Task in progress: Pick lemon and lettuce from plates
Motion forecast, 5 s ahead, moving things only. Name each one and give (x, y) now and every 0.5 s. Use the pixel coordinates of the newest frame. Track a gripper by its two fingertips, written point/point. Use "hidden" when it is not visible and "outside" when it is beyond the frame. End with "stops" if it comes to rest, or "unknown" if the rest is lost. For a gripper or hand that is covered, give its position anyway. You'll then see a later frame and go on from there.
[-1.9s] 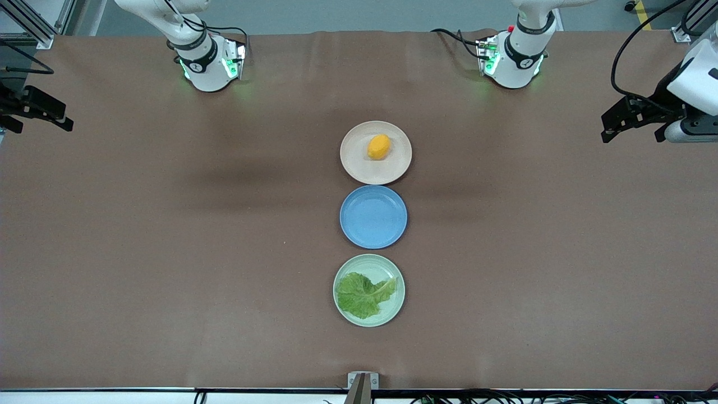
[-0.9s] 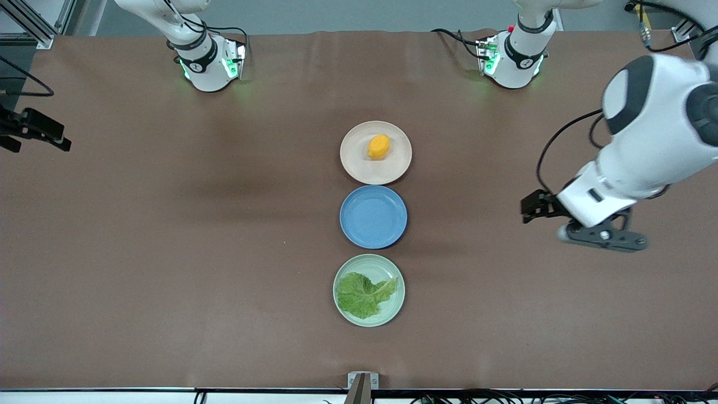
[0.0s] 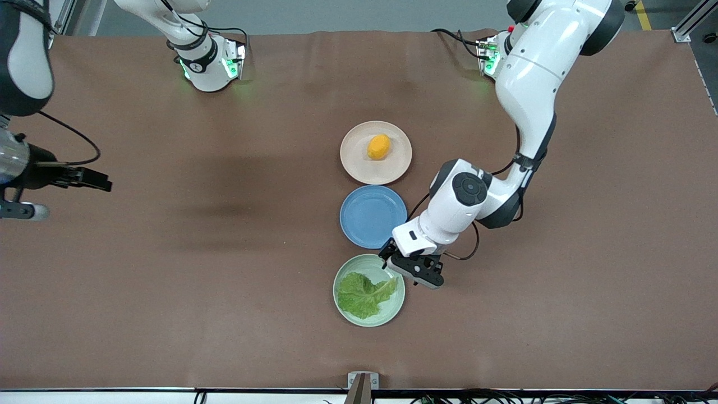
yellow lemon: (379, 147) (379, 147) (379, 147) (379, 147) (379, 147) (379, 147) (378, 149) (352, 177) (287, 219) (225, 246) (205, 246)
green lettuce leaf: (365, 294) (365, 294) (365, 294) (363, 295) (362, 301) (406, 309) (500, 296) (527, 284) (537, 278) stops
robot's left gripper: (384, 268)/(413, 282) (374, 274)/(396, 286) (376, 280)/(392, 290) (379, 282)/(387, 288) (380, 288)/(381, 289) (424, 288)/(425, 288) (517, 273)/(518, 273) (545, 259)/(554, 260) (554, 256)/(588, 256) (603, 234)/(648, 234) (624, 203)/(674, 202)
robot's right gripper: (70, 184)/(109, 187) (146, 175)/(184, 182) (250, 140)/(284, 151) (326, 125)/(356, 136) (356, 133)/(378, 149) (367, 140)/(389, 156) (374, 142)/(389, 152) (360, 161)/(376, 170) (281, 217)/(299, 225) (207, 245)/(227, 249) (190, 239)/(210, 239)

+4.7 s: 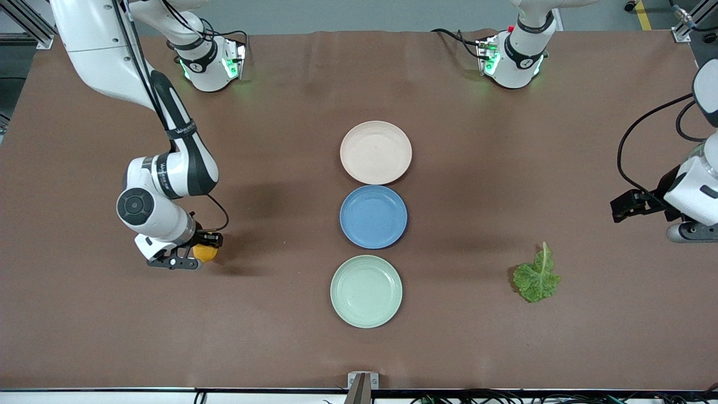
yellow lemon: (205, 249) (205, 243) (205, 237) stops
robot's left gripper: (617, 219)/(665, 217) (631, 173)/(681, 170) (636, 125)/(685, 122) (633, 128)/(681, 125) (631, 135)/(679, 132) (635, 134)/(683, 130) (636, 132)/(684, 129) (633, 128)/(682, 124) (611, 129)/(660, 126) (601, 133)/(650, 130) (601, 135)/(649, 133)
robot's right gripper: (196, 244)/(215, 245) (186, 236)/(205, 235) (191, 231)/(210, 230) (184, 234)/(213, 231) (143, 228)/(176, 226) (79, 207)/(117, 207) (46, 203)/(88, 204) (31, 193)/(74, 195) (28, 173)/(72, 174) (31, 157)/(74, 157) (22, 145)/(66, 147)

